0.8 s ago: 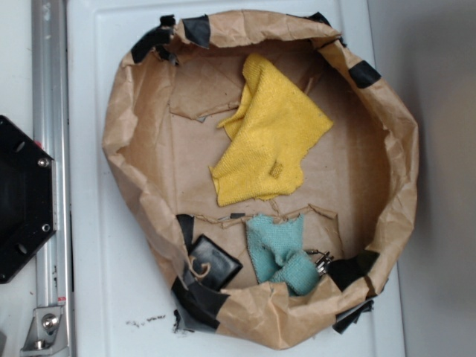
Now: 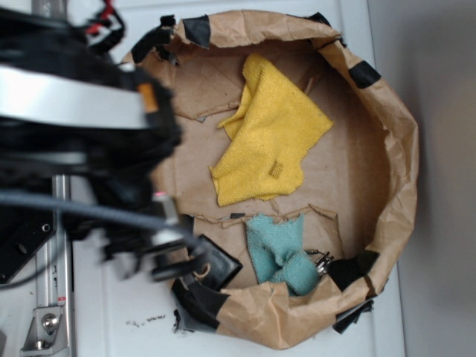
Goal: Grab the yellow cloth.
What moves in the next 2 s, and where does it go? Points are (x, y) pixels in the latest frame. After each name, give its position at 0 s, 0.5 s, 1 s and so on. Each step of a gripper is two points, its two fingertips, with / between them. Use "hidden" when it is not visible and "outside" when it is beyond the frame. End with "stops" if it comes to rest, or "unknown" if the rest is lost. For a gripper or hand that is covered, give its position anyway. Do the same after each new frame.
yellow cloth: (268, 134) (268, 134) (270, 136) (268, 131) (271, 113)
robot's right gripper: (145, 123)/(165, 216) (234, 119)/(269, 181) (269, 120)/(288, 172) (275, 127)/(283, 156) (288, 108)/(288, 132)

